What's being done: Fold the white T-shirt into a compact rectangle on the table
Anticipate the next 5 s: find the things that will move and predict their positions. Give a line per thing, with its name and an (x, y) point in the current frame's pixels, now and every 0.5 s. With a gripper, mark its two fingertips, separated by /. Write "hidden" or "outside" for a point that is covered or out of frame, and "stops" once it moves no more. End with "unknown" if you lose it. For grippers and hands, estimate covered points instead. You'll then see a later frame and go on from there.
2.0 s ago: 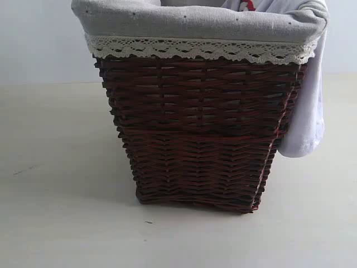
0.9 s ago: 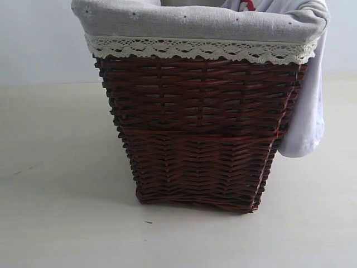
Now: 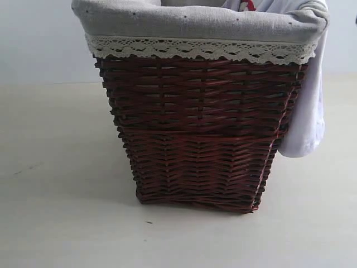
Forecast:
white T-shirt with red lettering: (298, 61) (301, 60) (300, 60) (318, 47) (332, 28) (335, 89) (304, 113) (311, 31) (322, 25) (318, 42) hidden
robot's right gripper: (351, 14)/outside (312, 56)/(349, 46) (305, 52)/(306, 52) outside outside outside stops

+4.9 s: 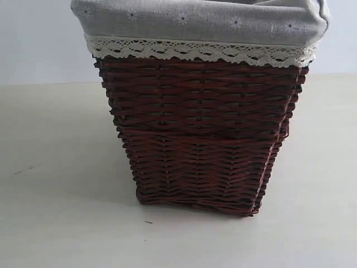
white T-shirt with red lettering: hidden (245, 137) (259, 180) (266, 208) (252, 214) (226, 226) (218, 212) (209, 173) (247, 159) (259, 157) (245, 176)
brown wicker basket with fabric liner: (201, 99) (201, 99) (201, 99) (201, 97) (202, 89) (205, 75) (187, 57) (184, 56) stops
robot's right gripper: outside outside outside (264, 119)/(264, 118) (264, 49)/(265, 49) (186, 118)/(186, 117) (169, 64)/(170, 64) outside outside outside (185, 59)/(186, 59)

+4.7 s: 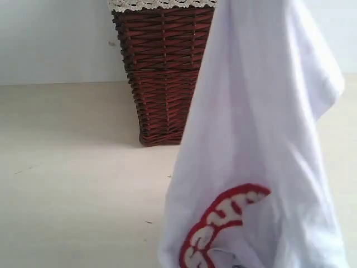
white T-shirt with red lettering: (257, 159) (237, 187) (225, 204) (218, 189) (220, 146) (250, 123) (281, 143) (312, 163) (320, 159) (314, 159) (294, 166)
brown wicker basket with fabric liner: (184, 56) (185, 54) (177, 53) (165, 54) stops
robot's left gripper: outside outside outside outside outside (62, 155)/(62, 155) (141, 196)/(141, 197) (215, 249)/outside (246, 248)/outside outside (109, 221)/(109, 222)
robot's right gripper: outside (174, 81)/(174, 81) (161, 58)/(162, 58) (140, 60)/(141, 60) outside outside outside outside outside outside outside

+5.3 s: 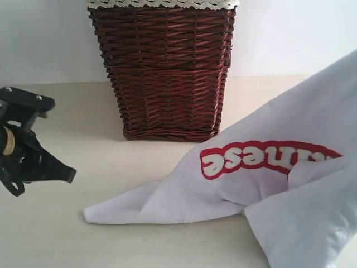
white T-shirt with red lettering: (279, 176) (277, 181) (275, 186) (273, 190) (273, 191) (273, 191) (261, 200) (246, 210) (234, 219) (230, 219) (226, 219)
robot's left gripper: (45, 170)/(45, 170) (118, 186)/(135, 200) (173, 229)/(190, 248) (136, 212)/(154, 228) (127, 227)/(144, 244) (125, 229)/(142, 247) (124, 230)/(141, 248) (117, 233)/(133, 252) (99, 232)/(115, 248) (92, 255)/(97, 260) (89, 200)/(101, 208)
robot's right gripper: outside (346, 104)/outside (285, 205)/(317, 164) (281, 241)/(314, 204) (310, 254)/(318, 244) (259, 261)/(271, 243) (259, 222)/(271, 211) (188, 212)/(189, 211) (255, 214)/(271, 197) (200, 223)/(215, 209) (211, 237)/(215, 230)

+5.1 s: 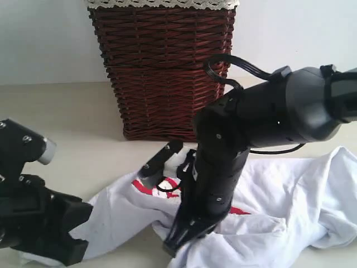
white T-shirt with red lettering: (226, 218) (198, 224) (197, 228) (195, 228) (195, 228) (195, 229) (195, 229) (175, 224) (114, 208) (100, 205) (103, 198)
robot's left gripper: (79, 208)/(91, 216) (46, 222)/(59, 230) (49, 216)/(60, 217) (46, 233)/(70, 232) (44, 244)/(66, 239) (54, 232)/(69, 226) (62, 220)/(65, 219) (15, 162)/(19, 162) outside outside outside
robot's right gripper: (197, 234)/(199, 231) (97, 207)/(99, 204) (87, 233)/(95, 223) (96, 223)/(101, 215) (87, 234)/(93, 225) (82, 238)/(88, 229) (100, 266)/(116, 234) (194, 194)/(212, 163) (206, 166)/(223, 137) (223, 225)/(229, 190) (224, 206)/(224, 205)

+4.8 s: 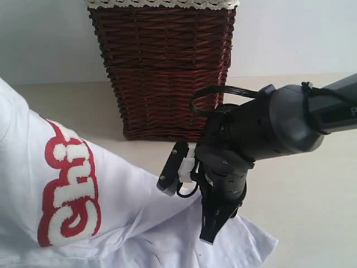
white T-shirt with red lettering: (100, 205) (106, 187) (146, 110) (160, 137) (186, 90) (191, 125) (189, 187) (187, 238) stops
robot's left gripper: outside outside outside outside outside outside outside outside (47, 210)/(76, 226) (59, 227)/(62, 229) (37, 195)/(37, 196)
robot's right gripper: (219, 213)/(224, 197) (234, 137)/(234, 136) outside outside outside outside (325, 238)/(325, 236) outside/(327, 234) (282, 163)/(295, 142) (256, 195)/(261, 188) (271, 188)/(271, 188)

